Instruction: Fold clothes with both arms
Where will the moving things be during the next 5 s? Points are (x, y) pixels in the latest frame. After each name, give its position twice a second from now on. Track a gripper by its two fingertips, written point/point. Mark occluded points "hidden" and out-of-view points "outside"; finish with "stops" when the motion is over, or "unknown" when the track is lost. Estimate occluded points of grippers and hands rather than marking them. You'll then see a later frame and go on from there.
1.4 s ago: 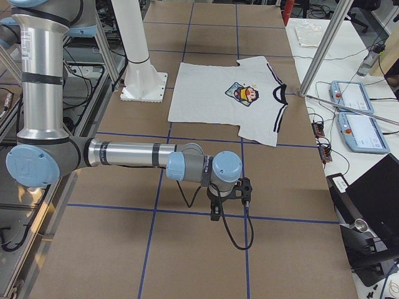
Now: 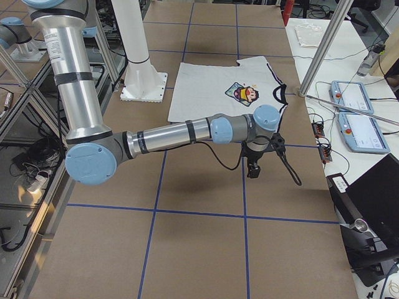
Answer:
black robot gripper: (251, 178)/(256, 176) (258, 165)/(263, 163) (266, 152)/(271, 151) (271, 150)/(276, 148) (275, 151)/(281, 149) (275, 150)/(281, 148) (275, 148)/(280, 146) (275, 145)/(278, 144) (275, 141)/(279, 140) (275, 131)/(278, 130) (275, 119)/(278, 119)

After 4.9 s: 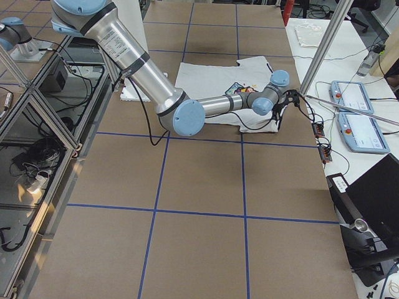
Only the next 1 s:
black robot gripper: (275, 120)/(278, 120) (271, 111)/(274, 110) (267, 102)/(270, 101)

